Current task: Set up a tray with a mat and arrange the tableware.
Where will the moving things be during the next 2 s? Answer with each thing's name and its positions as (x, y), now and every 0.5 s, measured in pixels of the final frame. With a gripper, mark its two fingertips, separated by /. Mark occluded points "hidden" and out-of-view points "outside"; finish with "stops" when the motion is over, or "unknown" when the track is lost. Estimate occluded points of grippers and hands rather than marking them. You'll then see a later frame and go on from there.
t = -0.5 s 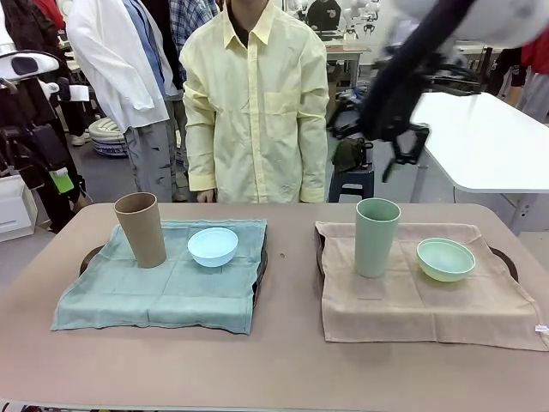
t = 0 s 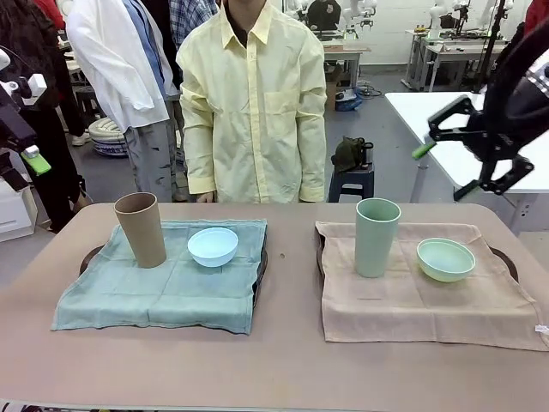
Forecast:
robot's left gripper: (45, 173)/(25, 190) (45, 173)/(24, 189) (43, 143)/(34, 178) (37, 136)/(41, 182) (39, 140)/(45, 184)
robot's right gripper: (450, 197)/(411, 159) (446, 197)/(407, 160) (499, 191)/(468, 155) (543, 200)/(538, 154) outside

